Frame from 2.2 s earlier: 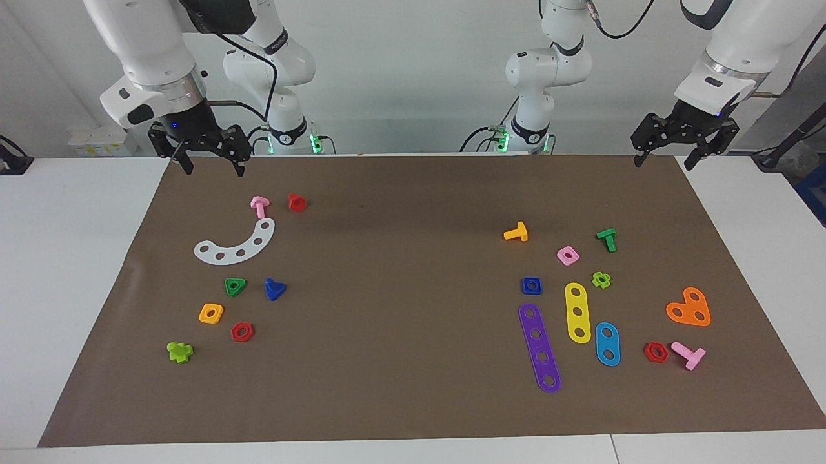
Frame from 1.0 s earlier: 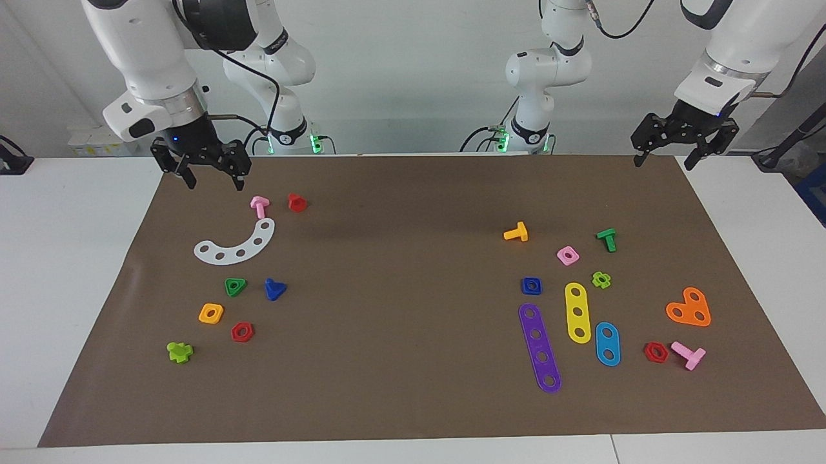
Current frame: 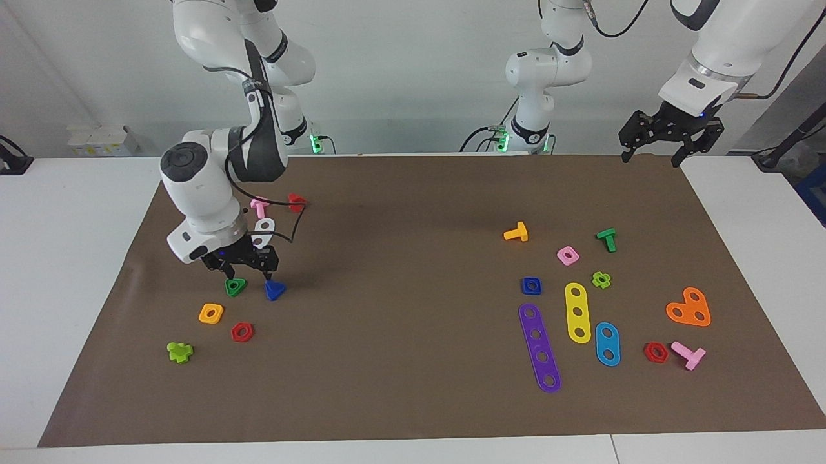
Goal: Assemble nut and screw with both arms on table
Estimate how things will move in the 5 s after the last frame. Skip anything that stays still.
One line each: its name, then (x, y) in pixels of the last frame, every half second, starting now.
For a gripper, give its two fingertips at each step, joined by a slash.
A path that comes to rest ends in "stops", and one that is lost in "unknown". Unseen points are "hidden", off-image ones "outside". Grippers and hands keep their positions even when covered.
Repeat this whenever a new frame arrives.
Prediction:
blue screw: (275, 289) (275, 289) (275, 289) (275, 289) (282, 288) (320, 281) (389, 264) (422, 260) stops
robot's left gripper: (628, 159)/(675, 162) (619, 155)/(665, 159) (619, 155)/(664, 159) (613, 165)/(656, 168) (602, 178)/(643, 180) (577, 205)/(615, 204) (544, 260)/(574, 258) (523, 289)/(551, 287) (523, 287)/(548, 287) (523, 285)/(543, 286) (524, 287)/(541, 288)
robot's right gripper: (233, 276)/(268, 277) (255, 285)/(284, 285) (261, 286)/(281, 285) (264, 290)/(280, 290) (269, 290)/(276, 290) (314, 280)/(322, 280) (386, 261)/(393, 261) (417, 260)/(425, 261) (413, 259)/(421, 260) (396, 255)/(424, 260) (327, 246)/(365, 255)

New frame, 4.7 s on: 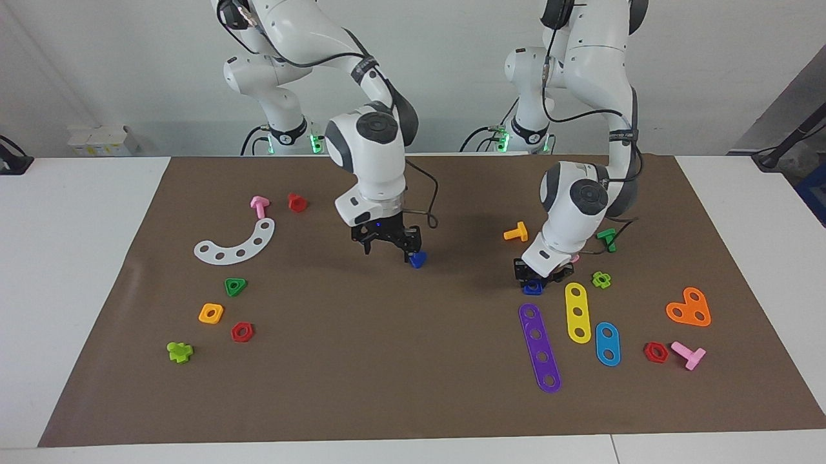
blue square nut: (530, 285) (504, 280) (473, 270) (436, 257) (417, 249) stops
robot's left gripper: (524, 285)/(541, 286) (512, 287)/(529, 288) (460, 266)/(478, 264) (424, 257)/(441, 255) (407, 249)/(423, 247) (407, 251)/(423, 248) (401, 252)/(427, 248) (440, 252)/(476, 247) (549, 235)/(589, 234) (615, 207)/(655, 203) (617, 172)/(659, 169)
robot's right gripper: (369, 252)/(405, 260) (288, 239)/(327, 247) (219, 214)/(261, 222) (190, 190)/(235, 194) stops

